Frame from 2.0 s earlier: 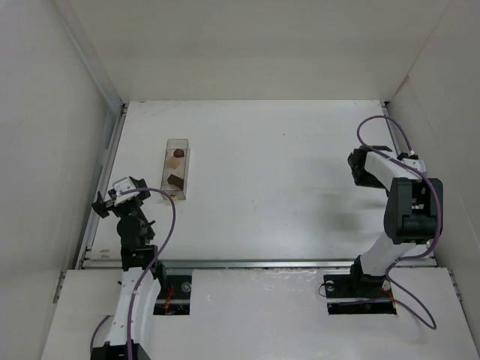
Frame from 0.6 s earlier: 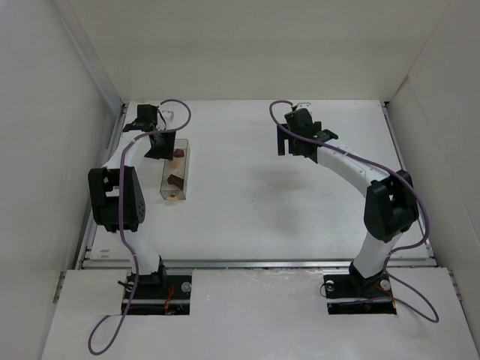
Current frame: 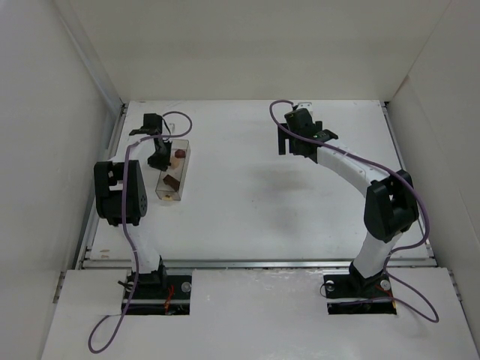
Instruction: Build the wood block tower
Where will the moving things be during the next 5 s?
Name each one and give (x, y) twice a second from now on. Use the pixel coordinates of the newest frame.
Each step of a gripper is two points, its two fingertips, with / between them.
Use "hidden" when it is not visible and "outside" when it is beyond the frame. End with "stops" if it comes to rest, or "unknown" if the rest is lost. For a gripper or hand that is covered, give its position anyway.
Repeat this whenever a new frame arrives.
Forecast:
clear plastic box: (173, 169) (178, 149) (197, 164) (199, 170) (199, 170) (195, 169) (205, 161) (192, 150) (181, 163) (177, 163) (166, 164)
dark brown arch block: (172, 182) hidden hidden (193, 179) (193, 179) (190, 178) (213, 185) (225, 188) stops
light wood cube: (174, 163) hidden hidden (200, 164) (200, 164) (197, 164) (218, 171) (229, 175) (229, 175) (229, 175) hidden
small reddish-brown block: (180, 154) hidden hidden hidden hidden hidden (241, 164) (241, 164) hidden hidden hidden
robot's left gripper: (164, 169)/(166, 169) (167, 145)/(168, 146) (193, 157)/(198, 163) (194, 146)/(217, 160) (192, 153)/(214, 162) (191, 160)/(205, 164) (206, 152)/(216, 163) (194, 140)/(209, 146) (176, 161)/(187, 159) (172, 159)/(184, 158) (152, 163)/(174, 159)
robot's right gripper: (286, 148)/(311, 146) (288, 150)/(313, 148) (290, 154)/(315, 152) (286, 155)/(311, 153) (285, 158)/(310, 156) (285, 159)/(310, 156) (292, 159)/(318, 159) (280, 160)/(305, 158) (234, 167)/(254, 162) (225, 177)/(244, 170) (228, 183)/(245, 177)

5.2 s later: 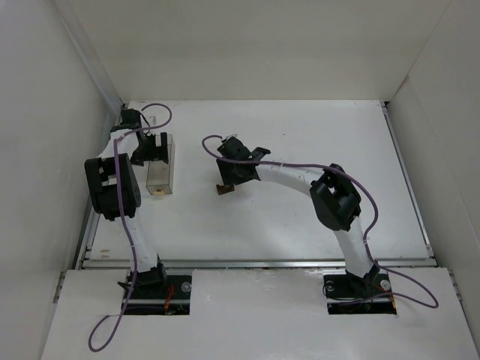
dark brown arch block: (225, 188) (225, 188) (233, 171) (246, 149) (242, 157) (241, 157) (240, 156) (238, 155) (231, 136) (229, 126) (232, 133)
robot's left gripper: (144, 164)/(168, 162) (137, 151)/(163, 152) (148, 124)/(172, 137) (198, 107)/(204, 136) (236, 139)/(233, 161) (244, 152)/(242, 163) (245, 154)/(243, 161) (242, 154)/(242, 158) (228, 124)/(231, 128) (228, 121)/(232, 126) (232, 129)/(235, 133)
robot's right gripper: (228, 183)/(244, 178) (228, 188)/(236, 185) (244, 182)/(245, 181) (253, 141)/(254, 138) (247, 149)/(248, 146) (246, 148)/(247, 146) (242, 152)/(242, 150) (240, 156)/(244, 144) (245, 123)/(264, 112) (238, 129)/(248, 125) (235, 128)/(243, 124)

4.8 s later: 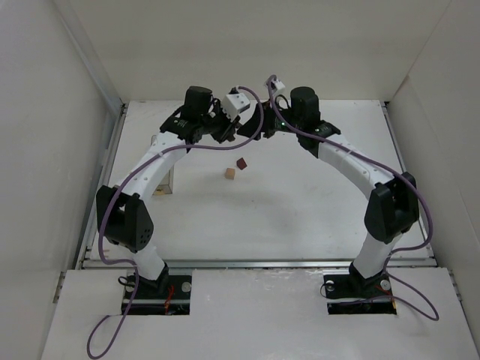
dark brown arch block: (232, 132) (232, 134) (232, 135) (231, 136) (233, 137) (247, 150) (255, 187) (249, 187) stops
robot's left gripper: (232, 127)/(235, 131) (232, 129)/(235, 133) (232, 131)/(235, 135) (231, 131)/(234, 135) (230, 131)/(234, 136) (219, 135)/(229, 152) (201, 157)/(211, 171) (202, 151)/(211, 165) (203, 152)/(212, 167) (203, 152)/(211, 167) (219, 158)/(222, 174)
robot's right gripper: (237, 131)/(245, 127) (235, 126)/(242, 123) (235, 128)/(240, 126) (234, 129)/(237, 128) (235, 131)/(238, 128) (249, 144)/(253, 140) (253, 189)/(253, 182) (248, 189)/(248, 181) (246, 190)/(246, 182) (245, 197)/(246, 177) (254, 192)/(256, 167)

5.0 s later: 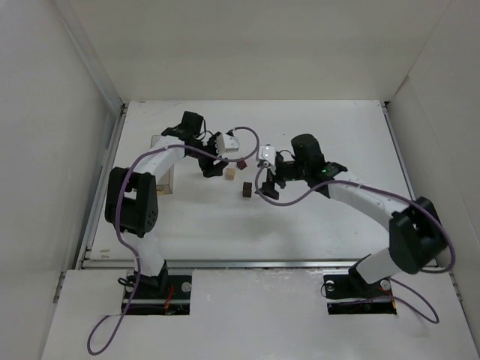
light wood cube: (230, 173) (230, 173) (236, 168) (241, 162) (249, 164) (247, 182) stops
robot's left gripper: (219, 158)/(222, 174) (228, 166)/(227, 181) (232, 172)/(231, 180) (231, 163)/(231, 169) (250, 162)/(250, 170) (247, 180)/(247, 187) stops
robot's right gripper: (254, 191)/(256, 167) (262, 188)/(267, 162) (264, 187)/(269, 161) (266, 187)/(273, 161) (274, 188)/(282, 162) (277, 192)/(285, 167) stops

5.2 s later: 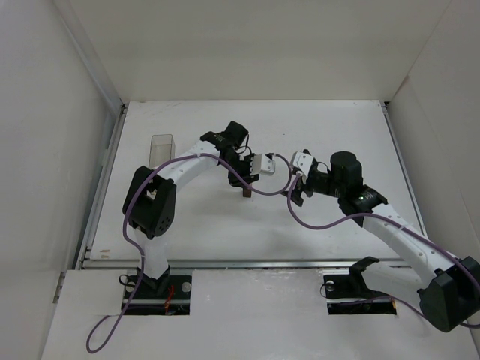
small reddish-brown block: hidden hidden hidden hidden (241, 164) (241, 164) (242, 164) (242, 164) (239, 151) (237, 140) (237, 146)
robot's left gripper: (249, 180)/(248, 188) (249, 180)/(248, 188) (249, 178)/(248, 189) (248, 161)/(248, 174) (193, 127)/(203, 132) (175, 143)/(186, 147) (176, 144)/(187, 147) (177, 144)/(187, 147) (199, 138)/(204, 148) (233, 138)/(232, 152) (234, 140)/(233, 155)
robot's right gripper: (278, 191)/(288, 166) (279, 191)/(288, 166) (279, 191)/(288, 166) (277, 187)/(289, 163) (245, 130)/(262, 117) (231, 162)/(247, 152) (236, 163)/(247, 157) (237, 164)/(243, 160) (238, 133)/(243, 128) (236, 148)/(237, 140) (236, 149)/(237, 141)

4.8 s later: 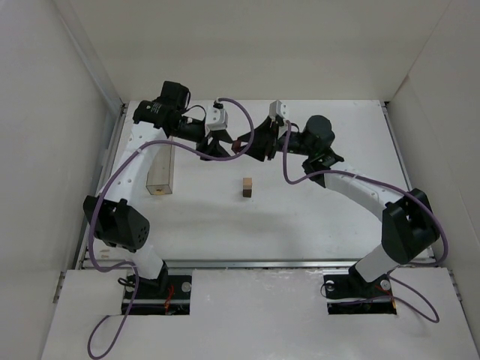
robot's left gripper: (233, 143)/(232, 157) (235, 140)/(234, 153) (235, 141)/(234, 155) (236, 142)/(235, 156) (237, 144)/(236, 152) (229, 144)/(231, 151) (242, 159)/(243, 167) (249, 173)/(249, 181) (247, 171)/(247, 179) (247, 174)/(247, 182) (247, 176)/(247, 184)
robot's right gripper: (236, 148)/(237, 140) (236, 149)/(237, 141) (236, 149)/(237, 141) (236, 150)/(237, 141) (236, 150)/(237, 142) (248, 162)/(254, 142) (294, 173)/(313, 152) (300, 181)/(319, 161) (301, 184)/(319, 163) stops

